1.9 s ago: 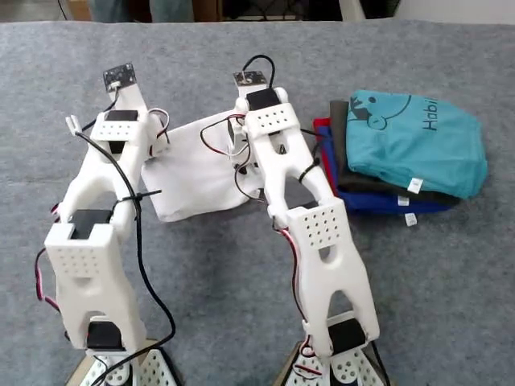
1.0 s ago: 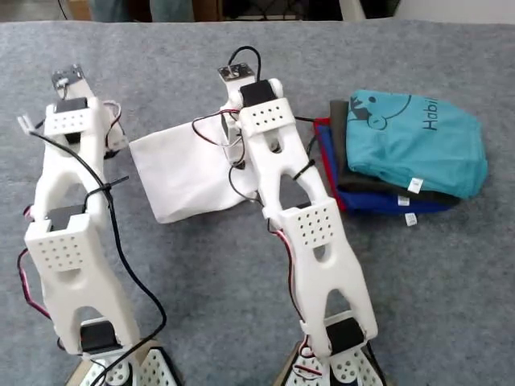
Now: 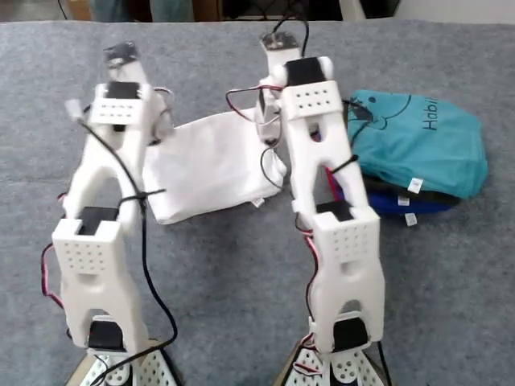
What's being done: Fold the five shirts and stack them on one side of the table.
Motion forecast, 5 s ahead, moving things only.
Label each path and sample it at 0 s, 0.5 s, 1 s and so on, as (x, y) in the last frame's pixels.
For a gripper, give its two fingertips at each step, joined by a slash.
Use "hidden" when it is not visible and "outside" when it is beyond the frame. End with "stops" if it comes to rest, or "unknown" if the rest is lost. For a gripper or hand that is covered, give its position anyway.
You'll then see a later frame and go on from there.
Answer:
folded white shirt: (210, 164) (198, 166) (192, 166) (192, 166) (192, 166) (192, 166) (196, 165) (196, 165) (196, 165) (194, 166) (192, 166)
left gripper: (155, 144)/(147, 146) (146, 165)/(138, 167) (129, 166)/(121, 168) (114, 164)/(106, 167) (103, 171)/(95, 174) (92, 177)/(85, 181) (88, 180)/(80, 184) stops
right gripper: (277, 144)/(285, 143) (281, 143)/(289, 142) (261, 164)/(269, 163) (240, 178)/(249, 177) (231, 178)/(242, 176) (222, 178)/(235, 176) (226, 170)/(238, 168) (221, 159)/(245, 155) (224, 172)/(257, 167) (214, 184)/(247, 178) (214, 186)/(228, 183)

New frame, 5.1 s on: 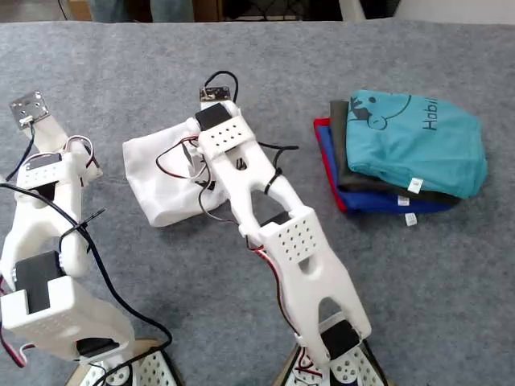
folded white shirt: (192, 166) (191, 162) (228, 136) (291, 127) (360, 122) (416, 121) (415, 136) stops
left gripper: (88, 180)/(80, 184) (88, 180)/(80, 184) (82, 181)/(75, 186) (81, 182)/(74, 186) (81, 182)/(74, 186) (83, 182)/(76, 186) (94, 184)/(87, 187) (96, 205)/(88, 207) (99, 232)/(91, 235) (103, 260)/(95, 262) (106, 287)/(98, 289)
right gripper: (214, 186)/(224, 183) (216, 171)/(224, 170) (257, 143)/(265, 142) (321, 134)/(329, 133) (392, 129)/(400, 130) (450, 125)/(459, 129) (455, 129)/(472, 135) (423, 143)/(435, 147) (391, 167)/(401, 169) (358, 191)/(367, 191) (325, 215)/(334, 212)

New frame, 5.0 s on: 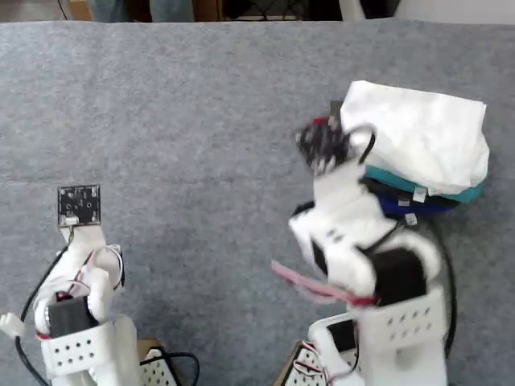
left gripper: (106, 287)/(98, 289) (115, 291)/(107, 292) (125, 295)/(117, 295) stops
right gripper: (325, 215)/(334, 212) (328, 245)/(336, 243) (331, 276)/(339, 274) stops

